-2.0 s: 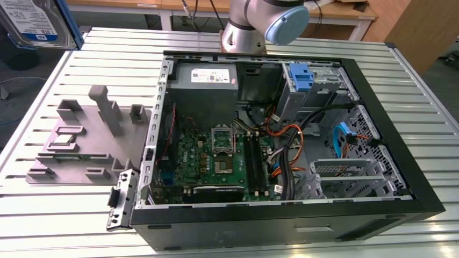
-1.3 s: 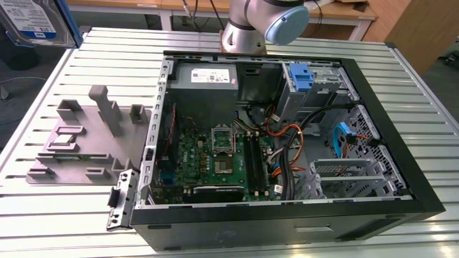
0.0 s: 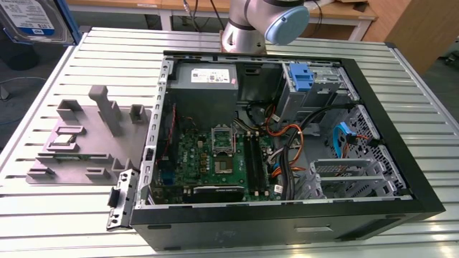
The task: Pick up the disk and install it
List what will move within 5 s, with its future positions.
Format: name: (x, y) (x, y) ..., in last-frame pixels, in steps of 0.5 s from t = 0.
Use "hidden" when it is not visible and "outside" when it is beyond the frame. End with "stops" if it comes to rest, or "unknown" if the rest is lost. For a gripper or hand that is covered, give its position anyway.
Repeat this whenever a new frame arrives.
hard disk in blue caddy: (35, 19) (37, 19) (40, 19) (43, 19) (47, 19) (51, 19) (56, 20) (61, 20) (66, 20) (70, 20) (75, 20)

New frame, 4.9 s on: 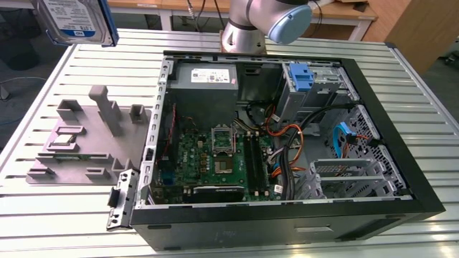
hard disk in blue caddy: (74, 20) (78, 20) (82, 20) (84, 20) (86, 20) (89, 20) (92, 20) (97, 20) (101, 21) (106, 21) (111, 21)

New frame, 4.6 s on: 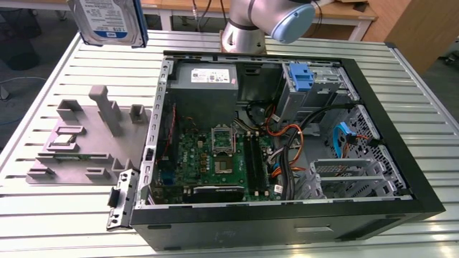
hard disk in blue caddy: (107, 21) (112, 21) (117, 21) (123, 21) (128, 21) (134, 21) (141, 21) (148, 21) (156, 21) (163, 21) (171, 21)

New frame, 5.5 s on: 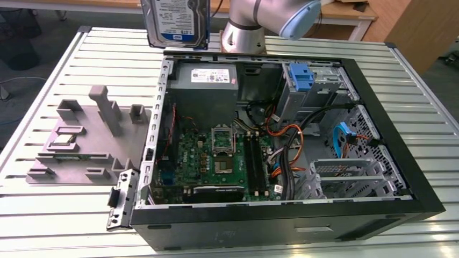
hard disk in blue caddy: (176, 21) (178, 21) (179, 21) (180, 21) (183, 22) (189, 22) (197, 22) (204, 22) (210, 22) (216, 23) (220, 23)

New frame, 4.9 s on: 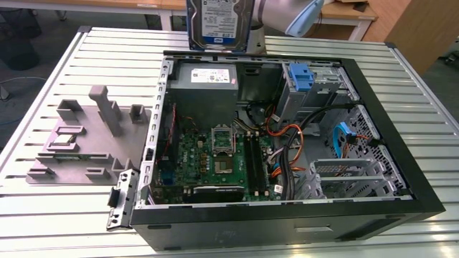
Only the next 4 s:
hard disk in blue caddy: (219, 23) (221, 23) (221, 23) (221, 23) (222, 24) (225, 24) (228, 24) (232, 24) (237, 24)

